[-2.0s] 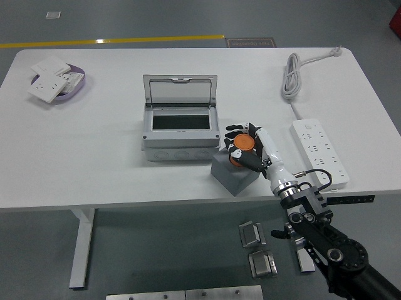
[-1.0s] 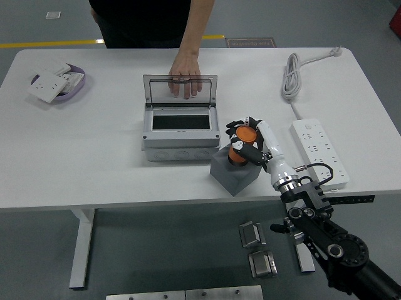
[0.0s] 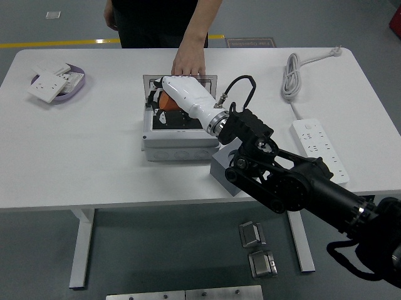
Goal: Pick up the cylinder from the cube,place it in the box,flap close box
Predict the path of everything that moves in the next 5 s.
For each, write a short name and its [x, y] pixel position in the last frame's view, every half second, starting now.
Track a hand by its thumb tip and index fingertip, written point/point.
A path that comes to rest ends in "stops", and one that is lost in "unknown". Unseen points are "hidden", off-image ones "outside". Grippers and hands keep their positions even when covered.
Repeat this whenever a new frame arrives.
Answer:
orange cylinder: [174, 102] [187, 99] [195, 111] [198, 117] hidden hidden hidden hidden hidden hidden hidden
grey box with transparent flap: [180, 119] [180, 119] [180, 119] [180, 119] [180, 119] [180, 119] [180, 119] [181, 121] [181, 125] [179, 129] [179, 129]
black and white robot hand: [155, 108]/[152, 89] [171, 106]/[165, 89] [178, 117]/[171, 99] [179, 123]/[172, 104] [157, 127]/[157, 106] [139, 84]/[140, 63] [179, 79]/[183, 62] [176, 91]/[179, 75] [178, 104]/[180, 86] [176, 116]/[177, 97] [176, 127]/[176, 106]
human hand (left in image): [114, 25]/[117, 31] [114, 26]/[118, 32] [114, 26]/[118, 32] [114, 26]/[118, 32] [114, 26]/[118, 32] [114, 26]/[118, 32] [114, 26]/[118, 32] [114, 26]/[118, 32] [115, 26]/[118, 32] [116, 25]/[119, 31] [103, 11]/[105, 17]

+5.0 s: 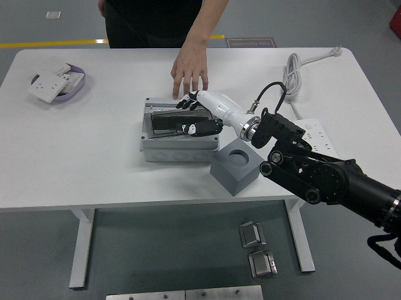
black and white robot hand: [176, 127]/[176, 106] [208, 96]/[212, 77] [233, 77]/[237, 60] [258, 74]/[262, 59] [277, 73]/[281, 59] [290, 74]/[295, 60] [291, 73]/[298, 57] [291, 68]/[297, 53] [292, 66]/[299, 51] [298, 67]/[306, 51] [306, 67]/[313, 52]

